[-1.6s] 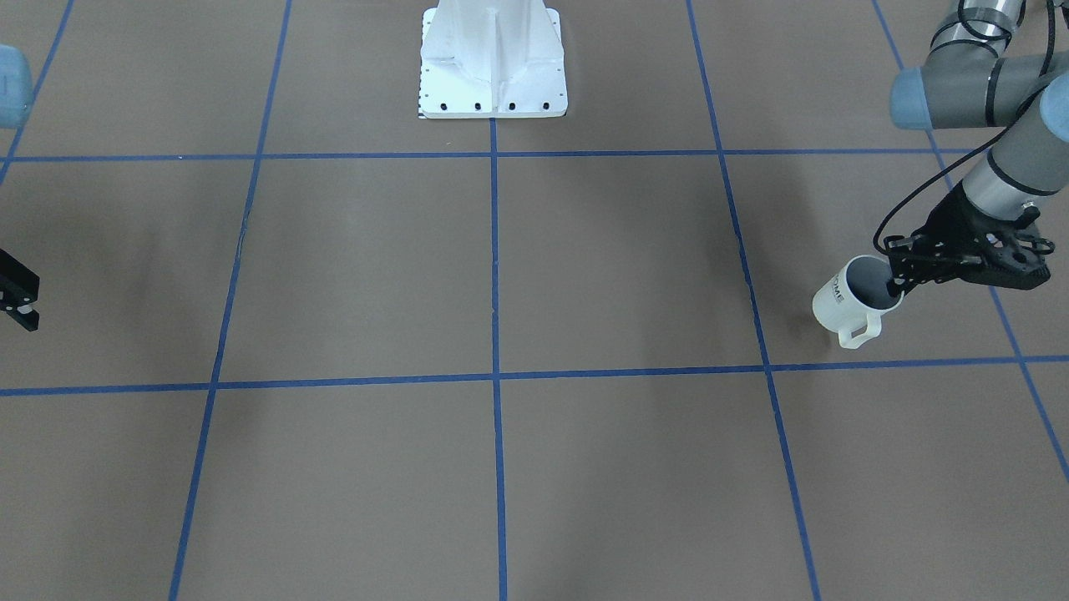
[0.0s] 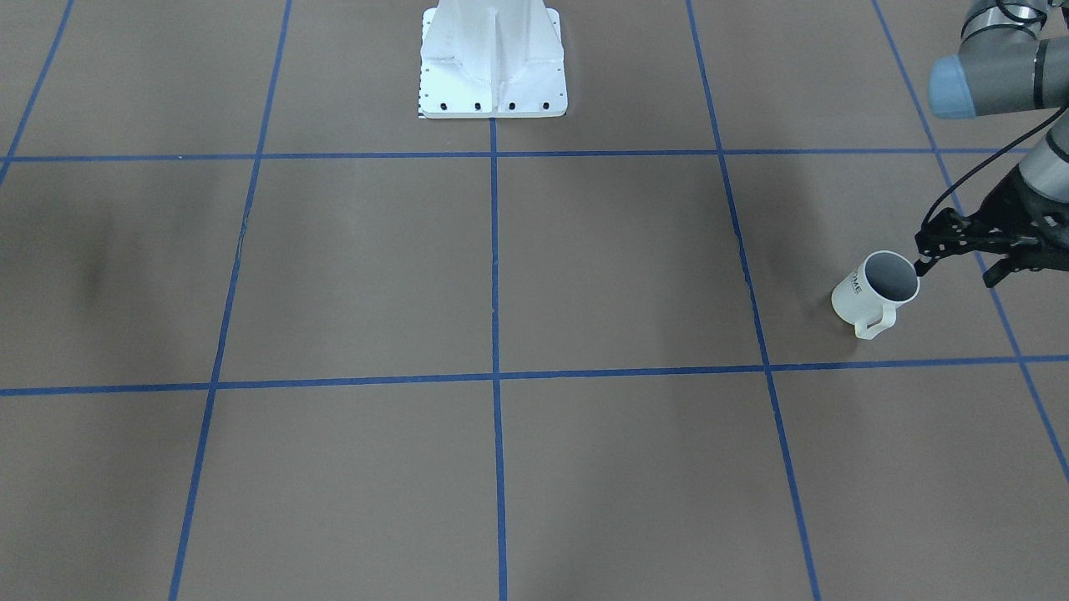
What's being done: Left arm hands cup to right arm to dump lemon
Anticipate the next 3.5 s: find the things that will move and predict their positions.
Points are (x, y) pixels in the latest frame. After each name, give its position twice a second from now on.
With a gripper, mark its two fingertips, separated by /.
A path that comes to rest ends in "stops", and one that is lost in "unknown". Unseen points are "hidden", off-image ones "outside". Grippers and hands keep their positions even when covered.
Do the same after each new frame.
robot's left gripper: (984, 283)/(923, 272) outside/(1048, 250) outside outside outside outside stops

